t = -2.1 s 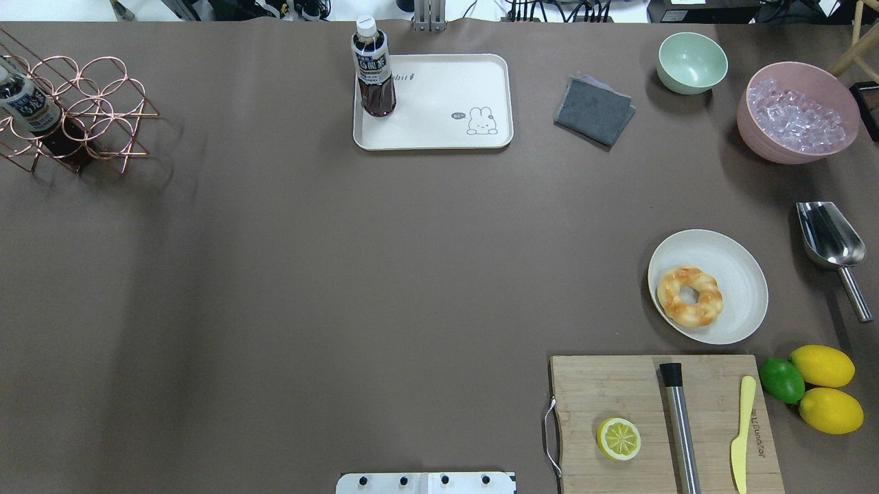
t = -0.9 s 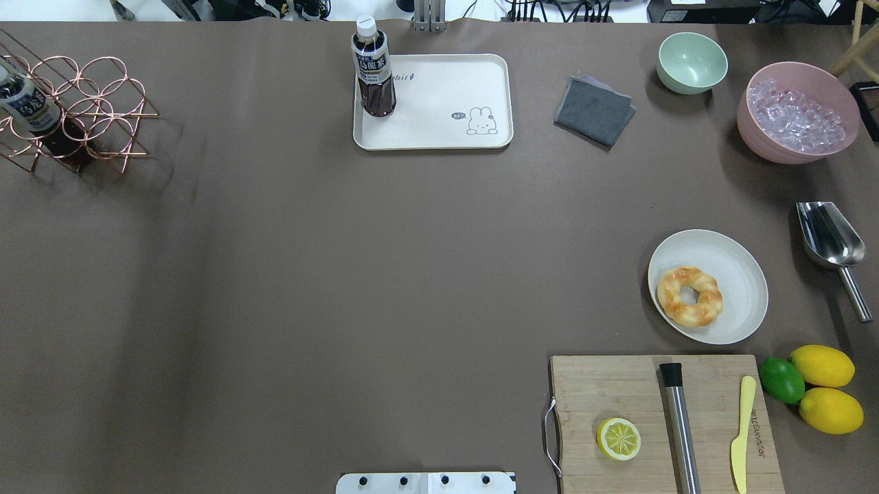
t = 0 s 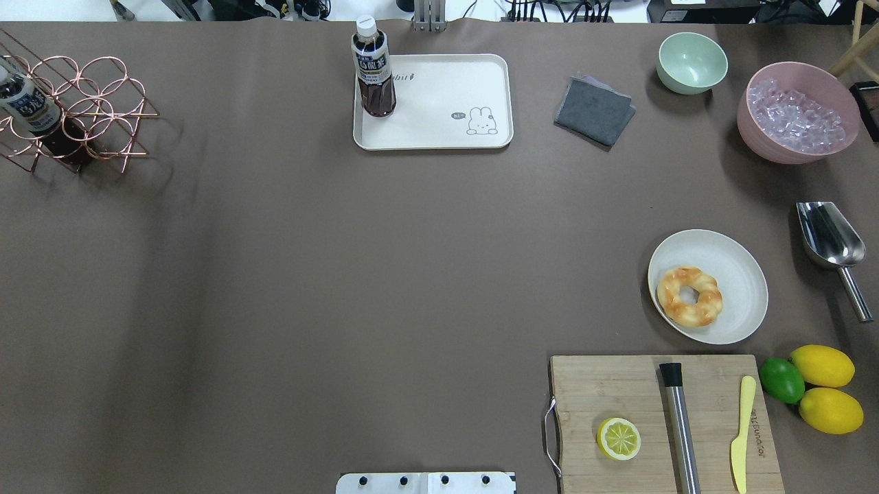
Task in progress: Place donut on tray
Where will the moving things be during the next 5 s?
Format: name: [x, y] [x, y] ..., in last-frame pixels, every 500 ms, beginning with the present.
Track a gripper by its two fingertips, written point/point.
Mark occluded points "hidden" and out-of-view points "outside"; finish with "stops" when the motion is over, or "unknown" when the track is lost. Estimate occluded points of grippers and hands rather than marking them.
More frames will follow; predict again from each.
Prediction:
white round plate: [707, 287] [707, 287] [707, 287] [707, 287] [707, 287] [707, 287] [707, 287] [707, 287] [707, 287] [690, 279] [682, 252]
golden glazed donut: [689, 296] [689, 296] [689, 296] [689, 296] [689, 296] [689, 296] [689, 296] [689, 296] [689, 296] [670, 288] [661, 260]
black robot gripper: outside outside outside outside [827, 217]/[830, 224] [785, 246]/[788, 253] [762, 260]/[765, 267] [744, 271]/[747, 278] [743, 277]/[744, 283] [742, 272]/[743, 278] [735, 248]/[737, 253]

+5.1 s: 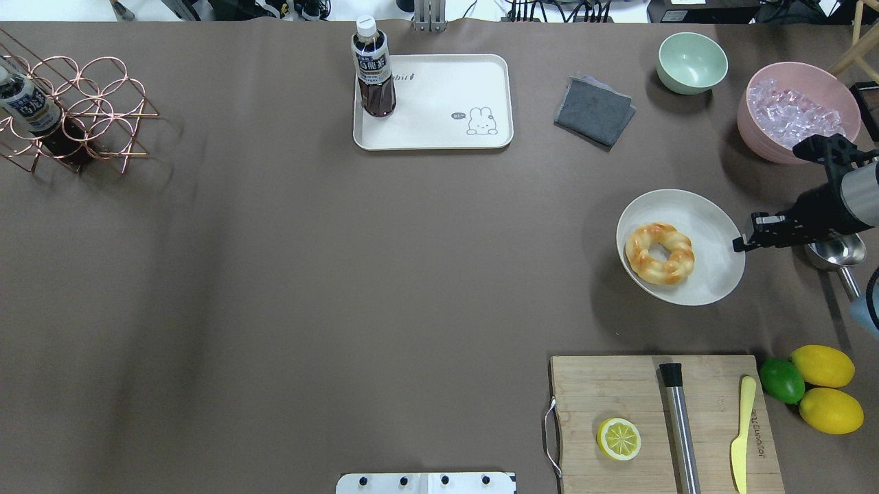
white round plate: [681, 247] [611, 175] [530, 128] [495, 104] [461, 81] [461, 92] stops
golden glazed donut: [659, 254] [590, 183] [512, 136] [479, 112] [446, 88] [445, 96] stops
black robot gripper: [733, 243]/[736, 248] [662, 174]/[664, 179] [581, 125]/[583, 129] [545, 105]/[548, 109] [510, 85]/[513, 90] [499, 73]/[503, 76] [502, 59]/[506, 60] [590, 84]/[595, 85] [690, 115]/[695, 118] [830, 171]/[834, 177] outside

